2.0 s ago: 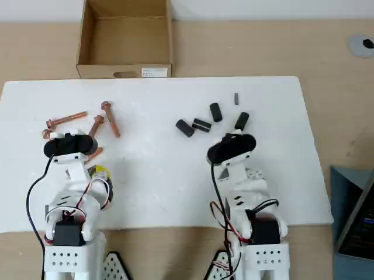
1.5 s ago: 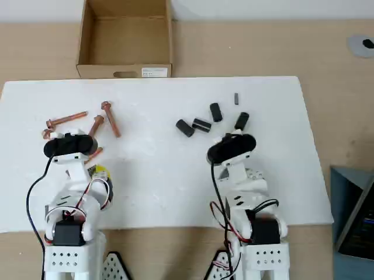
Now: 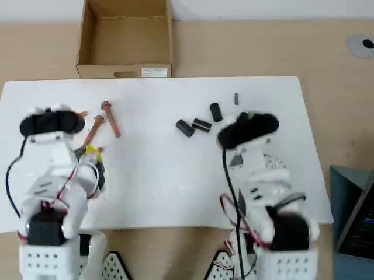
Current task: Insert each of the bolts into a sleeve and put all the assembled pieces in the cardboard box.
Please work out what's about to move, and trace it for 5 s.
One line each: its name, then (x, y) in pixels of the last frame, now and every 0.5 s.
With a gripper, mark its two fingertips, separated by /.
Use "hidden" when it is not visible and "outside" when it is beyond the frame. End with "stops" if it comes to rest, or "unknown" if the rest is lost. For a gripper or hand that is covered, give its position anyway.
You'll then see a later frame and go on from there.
left gripper: (85, 146)/(89, 146) (76, 140)/(81, 140) (64, 140)/(68, 140) (60, 141)/(71, 138) (60, 141)/(75, 136) (61, 142)/(76, 138) (63, 144)/(78, 141) (63, 144)/(77, 141) (61, 132)/(75, 131) (66, 121)/(81, 118) (80, 123)/(96, 111)
right gripper: (233, 143)/(237, 142) (229, 126)/(233, 123) (210, 126)/(214, 121) (198, 128)/(205, 118) (198, 130)/(206, 117) (197, 131)/(204, 119) (196, 130)/(202, 120) (200, 126)/(206, 116) (223, 131)/(229, 121) (245, 143)/(250, 134) (247, 149)/(252, 140)

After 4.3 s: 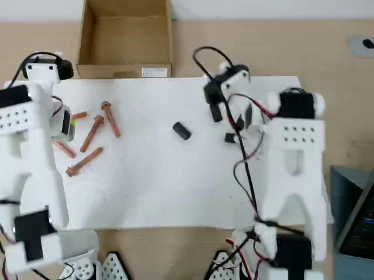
copper bolt: (92, 133) (92, 133) (93, 133) (92, 133) (92, 133) (92, 134) (95, 143) (98, 148) (109, 144) (128, 147) (143, 153)
left gripper: (60, 120)/(73, 122) (76, 124)/(92, 112) (85, 121)/(103, 110) (88, 121)/(104, 109) (91, 120)/(106, 108) (93, 121)/(106, 110) (92, 127)/(103, 122) (92, 132)/(101, 131) (97, 134)/(107, 130) (111, 138)/(123, 133) (126, 143)/(139, 139)
right gripper: (243, 139)/(249, 129) (247, 149)/(252, 140) (247, 149)/(252, 140) (247, 149)/(253, 140) (247, 149)/(253, 140) (249, 150)/(254, 140) (256, 155)/(260, 144) (263, 157)/(265, 145) (239, 156)/(245, 146) (202, 166)/(211, 158) (185, 178)/(194, 169)

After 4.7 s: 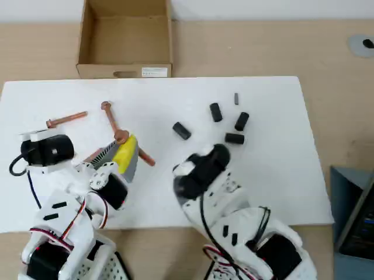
black sleeve with slit: hidden hidden hidden hidden hidden hidden hidden hidden (186, 93) (169, 60) hidden
copper bolt: (136, 149) (147, 156) (156, 163) (163, 173) hidden hidden (193, 173) hidden hidden (165, 51) (160, 42)
left gripper: (119, 140)/(131, 135) (130, 146)/(143, 142) (139, 153)/(153, 150) (146, 163)/(160, 161) (147, 166)/(167, 167) (133, 161)/(151, 163) (96, 145)/(100, 146) (89, 161)/(93, 160) (87, 162)/(91, 162) stops
right gripper: (189, 172)/(198, 164) (182, 181)/(191, 173) (177, 188)/(186, 179) (174, 190)/(183, 181) (174, 190)/(183, 181) (179, 187)/(188, 178) (191, 180)/(200, 171) (205, 152)/(214, 144) (181, 97)/(192, 90) (161, 57)/(172, 51) (156, 49)/(166, 43)

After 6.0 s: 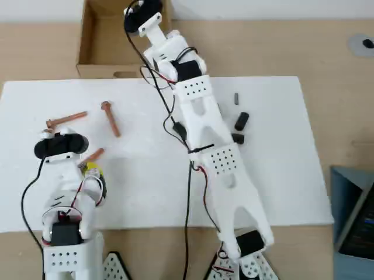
right gripper: (150, 52)/(160, 47) (152, 56)/(163, 50) (153, 60)/(167, 53) (156, 68)/(171, 61) (165, 95)/(179, 86) (171, 116)/(184, 106) (173, 130)/(186, 119) (174, 135)/(186, 125) (174, 135)/(184, 127) (177, 127)/(187, 119) (210, 118)/(217, 108)

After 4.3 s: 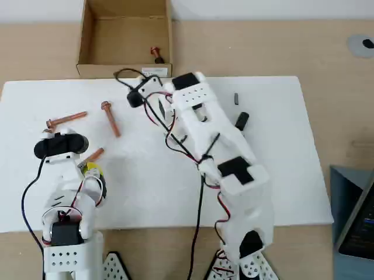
black sleeve: (179, 132) hidden (244, 121) (273, 147) (289, 152) (293, 153) stops
left gripper: (87, 163)/(91, 163) (87, 163)/(91, 163) (83, 154)/(87, 153) (81, 134)/(85, 132) (89, 110)/(95, 107) (98, 110)/(105, 107) (101, 110)/(114, 101) (100, 113)/(114, 100) (102, 114)/(112, 106) (104, 107)/(113, 103) (109, 106)/(119, 104)
right gripper: (174, 135)/(183, 128) (183, 114)/(192, 107) (243, 127)/(247, 115) (273, 153)/(275, 141) (287, 157)/(290, 146) (291, 159)/(295, 147) stops

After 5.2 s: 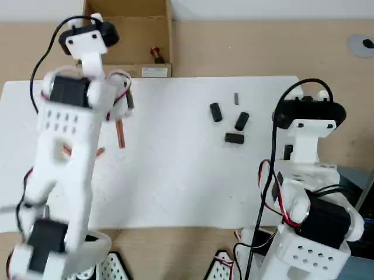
black sleeve: (294, 152) (295, 143) hidden hidden hidden (180, 178) (179, 178) (179, 177) hidden hidden hidden
copper bolt: (119, 124) (112, 152) (112, 156) (122, 152) (136, 143) (155, 149) (161, 153) (162, 152) (167, 158) (173, 170) (180, 181)
left gripper: (112, 108)/(122, 107) (106, 134)/(116, 132) (103, 143)/(114, 139) (110, 140)/(122, 136) (121, 132)/(134, 127) (140, 137)/(153, 132) (146, 139)/(160, 134) (146, 137)/(160, 132) (149, 144)/(164, 141) (152, 156)/(168, 158) (156, 168)/(173, 175)
right gripper: (293, 158)/(295, 146) (293, 149)/(296, 138) (278, 150)/(283, 140) (242, 160)/(250, 151) (198, 171)/(208, 163) (179, 180)/(189, 172) (175, 182)/(185, 174) (174, 182)/(184, 173) (174, 182)/(184, 174) (175, 184)/(185, 176) (175, 186)/(185, 178)

